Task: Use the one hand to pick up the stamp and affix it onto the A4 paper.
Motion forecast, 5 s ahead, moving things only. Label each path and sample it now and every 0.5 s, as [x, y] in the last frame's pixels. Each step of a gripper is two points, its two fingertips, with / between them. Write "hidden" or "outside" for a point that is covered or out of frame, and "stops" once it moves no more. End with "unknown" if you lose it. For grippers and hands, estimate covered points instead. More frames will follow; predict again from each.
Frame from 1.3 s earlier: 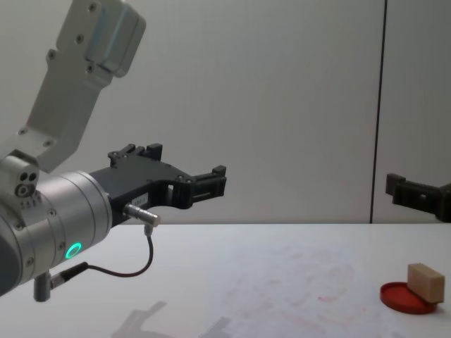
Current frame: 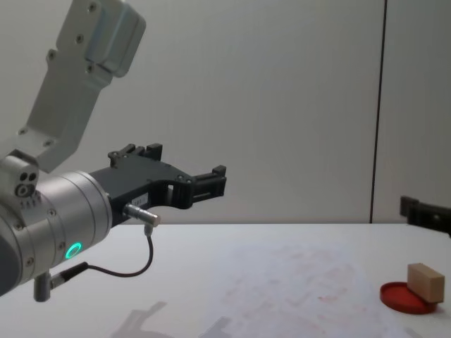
wooden block stamp: [426, 283] [426, 283] [426, 283] [426, 283] [426, 283] [411, 265] [396, 247] [381, 230] [358, 260] [334, 290] [325, 305]
right gripper: [405, 206]/[450, 196] [411, 234]/[450, 223] [413, 261]/[450, 249] [404, 279]/[450, 267] [403, 287]/[449, 275] [395, 269]/[434, 259] [387, 252]/[418, 243] [378, 234]/[403, 227] [355, 264]/[380, 257] [332, 295]/[357, 287] [323, 311]/[348, 303]

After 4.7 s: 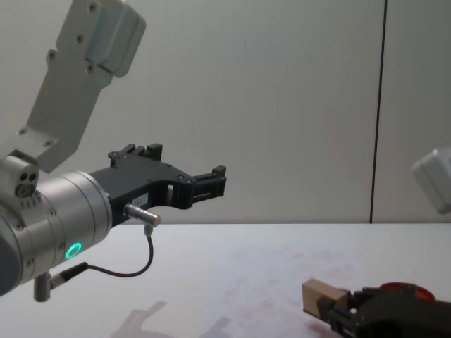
wooden block stamp: [325, 302] [325, 307] [326, 313] [330, 314] [358, 242] [396, 213] [416, 235] [424, 256] [423, 275] [415, 278] [412, 278]
right gripper: [323, 307]/[348, 299] [323, 313]/[349, 305] [324, 319]/[349, 310] [328, 320]/[354, 312] [356, 247]/[383, 242] [393, 218]/[419, 213] [412, 239]/[437, 234] [421, 261]/[445, 255] [420, 280]/[444, 274] [413, 283]/[437, 276] [403, 269]/[436, 260]

